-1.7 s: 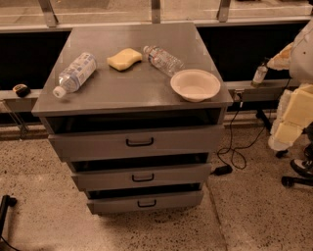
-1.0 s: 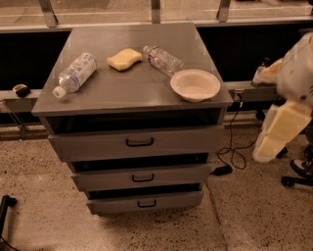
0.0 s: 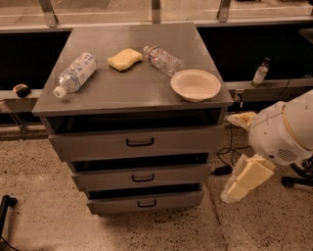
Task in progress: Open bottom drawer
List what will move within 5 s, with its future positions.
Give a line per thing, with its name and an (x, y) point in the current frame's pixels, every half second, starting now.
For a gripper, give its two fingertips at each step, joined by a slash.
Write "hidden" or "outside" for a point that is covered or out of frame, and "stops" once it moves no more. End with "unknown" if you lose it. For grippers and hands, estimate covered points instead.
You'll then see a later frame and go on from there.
white gripper with yellow padded fingers: (228, 118)/(225, 199) (201, 141)/(195, 210) (190, 151)/(185, 216) (188, 155)/(183, 219) (189, 163)/(179, 221) (194, 166)/(180, 217) (195, 171)/(189, 219) (197, 176)/(203, 224) (197, 178)/(207, 227) (187, 183)/(195, 230) (184, 185)/(189, 231)

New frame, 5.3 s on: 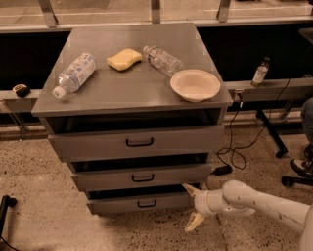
grey drawer with black handle: (145, 200) (145, 200) (145, 200) (145, 200) (145, 200) (145, 200) (145, 200) (145, 203) (146, 208) (146, 213) (146, 214)
white gripper with yellow padded fingers: (183, 185)/(187, 230) (180, 187)/(184, 231) (179, 191)/(182, 231) (180, 190)/(184, 230) (181, 187)/(184, 226) (180, 187)/(183, 221) (177, 190)/(179, 215) (177, 195)/(178, 214) (177, 204)/(178, 220) (179, 217)/(180, 235) (178, 221)/(179, 239)

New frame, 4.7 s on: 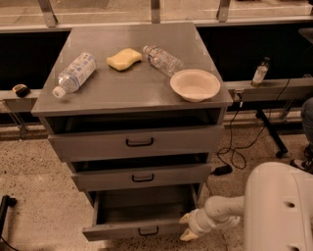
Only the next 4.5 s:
grey drawer with black handle: (146, 214) (146, 214) (146, 214) (146, 214) (146, 214) (146, 214) (146, 215) (146, 218) (147, 220) (147, 222)
white gripper with yellow padded fingers: (180, 222)/(181, 239) (176, 221)/(178, 238) (172, 217)/(174, 227) (169, 211)/(169, 214) (169, 208)/(169, 211) (170, 209)/(171, 213) (173, 214)/(174, 217) (173, 219)/(174, 223) stops

